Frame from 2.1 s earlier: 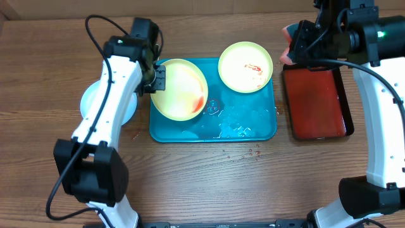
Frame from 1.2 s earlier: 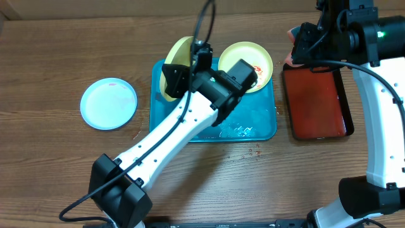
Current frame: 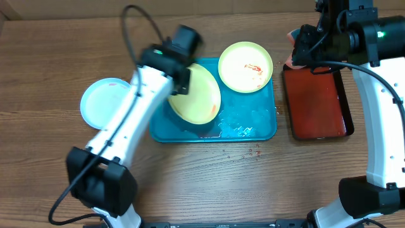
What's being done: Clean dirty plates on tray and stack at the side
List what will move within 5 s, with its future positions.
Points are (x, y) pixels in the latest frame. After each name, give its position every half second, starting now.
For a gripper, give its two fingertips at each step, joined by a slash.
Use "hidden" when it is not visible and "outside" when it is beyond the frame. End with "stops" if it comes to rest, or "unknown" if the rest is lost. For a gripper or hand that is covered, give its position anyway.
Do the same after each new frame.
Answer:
yellow plate with orange smear: (194, 94) (122, 85) (113, 96) (106, 105) stops
robot's left gripper: (165, 86)/(165, 86) (90, 95)/(90, 94) (68, 117)/(68, 117) (71, 124)/(83, 114) (95, 83)/(115, 75) (191, 65)/(212, 64) (217, 74)/(230, 72) (219, 77)/(226, 75) (220, 76)/(225, 75) (219, 75)/(224, 74) (220, 79)/(220, 79)

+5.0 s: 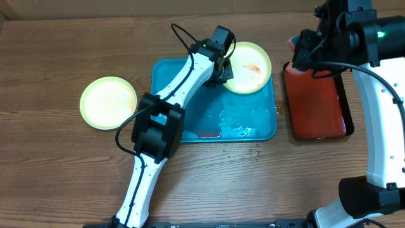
yellow plate with red sauce: (244, 68) (218, 86) (208, 95) (209, 97) (210, 98) (212, 100) (216, 101) (222, 98) (220, 102) (215, 109) (211, 104)
pink and green sponge: (296, 54) (287, 54) (270, 66) (247, 84) (225, 100) (210, 104) (202, 110) (228, 102) (232, 106) (227, 115) (219, 108)
robot's left gripper: (220, 79)/(220, 79) (197, 92)/(197, 92) (181, 101)/(181, 101) (182, 101)/(182, 101) (186, 101)/(186, 101) (188, 102)/(188, 102) (190, 102)/(190, 102) (195, 101)/(195, 101) (194, 101)/(194, 101) (190, 100)/(190, 100) (188, 99)/(188, 99)
robot's right gripper: (297, 61)/(297, 61) (295, 61)/(295, 61) (246, 68)/(246, 68) (230, 100)/(230, 100) (227, 100)/(227, 100) (206, 101)/(206, 101) (203, 113)/(203, 113) (234, 100)/(234, 100) (232, 106)/(232, 106) (223, 120)/(223, 120) (218, 111)/(218, 111)

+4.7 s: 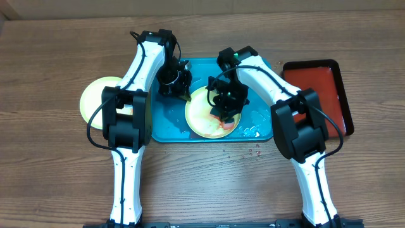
yellow plate with red sauce: (213, 112) (210, 99) (207, 95) (204, 95) (201, 96) (196, 100) (196, 101) (196, 100) (199, 96) stops
pink and green sponge: (224, 118) (216, 101) (220, 94) (224, 91) (219, 95) (204, 104) (209, 106) (201, 105) (212, 106) (208, 94) (193, 110)
robot's left gripper: (190, 100)/(190, 100) (184, 100)/(184, 100) (180, 101)/(181, 101) (177, 100)/(177, 100) (175, 100)/(175, 100) stops
robot's right gripper: (221, 122)/(221, 122) (217, 98)/(217, 98) (220, 96)/(220, 96) (228, 89)/(228, 89) (221, 97)/(221, 97) (201, 106)/(201, 106) (214, 103)/(214, 103) (192, 111)/(192, 111) (215, 106)/(215, 106) (207, 94)/(207, 94) (194, 112)/(194, 112)

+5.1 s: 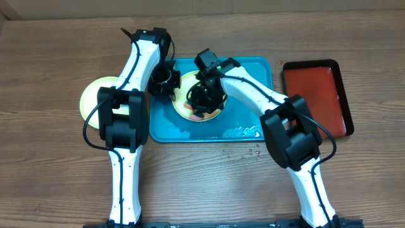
yellow plate with red sauce: (199, 96) (199, 96) (199, 96) (199, 95) (198, 95) (189, 79) (181, 66) (182, 54) (183, 51) (187, 73) (128, 79)
pink and green sponge: (195, 111) (196, 106) (197, 100) (202, 101) (217, 92) (254, 68) (279, 62) stops
robot's left gripper: (173, 100)/(173, 100) (173, 100)/(173, 100) (173, 100)/(173, 100) (173, 100)/(173, 100) (173, 99)/(173, 99) (160, 74)/(160, 74) (156, 62)/(156, 62) (169, 50)/(169, 50) (167, 48)/(167, 48) (164, 68)/(164, 68) (87, 81)/(88, 81)
robot's right gripper: (197, 112)/(197, 112) (222, 96)/(222, 96) (200, 96)/(200, 96) (205, 113)/(205, 113) (221, 94)/(221, 94) (259, 69)/(259, 69) (281, 66)/(281, 66) (282, 66)/(282, 66) (282, 66)/(282, 66) (283, 67)/(283, 67) (283, 69)/(283, 69)

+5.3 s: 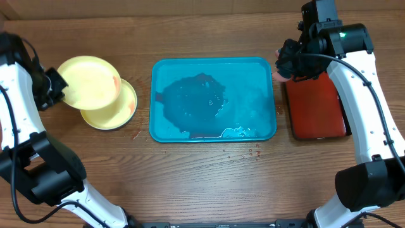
yellow plate with red sauce: (89, 83) (99, 95) (108, 103) stops
pink and green sponge: (281, 65) (283, 66) (287, 67) (316, 83) (320, 96) (312, 102) stops
robot's left gripper: (65, 101)/(65, 101) (83, 121)/(86, 118) (68, 115)/(89, 99) (131, 70)/(162, 68) (169, 66)/(199, 70) stops
robot's right gripper: (283, 70)/(283, 70) (283, 70)/(283, 70) (287, 70)/(288, 71) (327, 73)/(327, 73) (317, 100)/(317, 100) (299, 106)/(328, 101) (334, 70)/(381, 67) (336, 96)/(386, 98) (314, 91)/(358, 87) (291, 124)/(328, 117) (285, 133)/(319, 127)

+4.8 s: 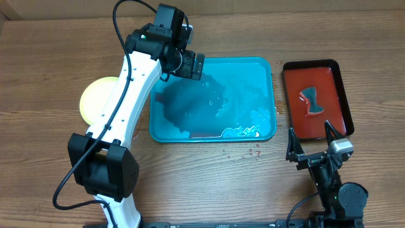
robot's left gripper: (168, 66)/(199, 70) (168, 66)/(199, 70) (168, 66)/(199, 70) (155, 53)/(188, 59) (108, 50)/(147, 63) (108, 110)/(145, 117) (112, 132)/(147, 135) stops

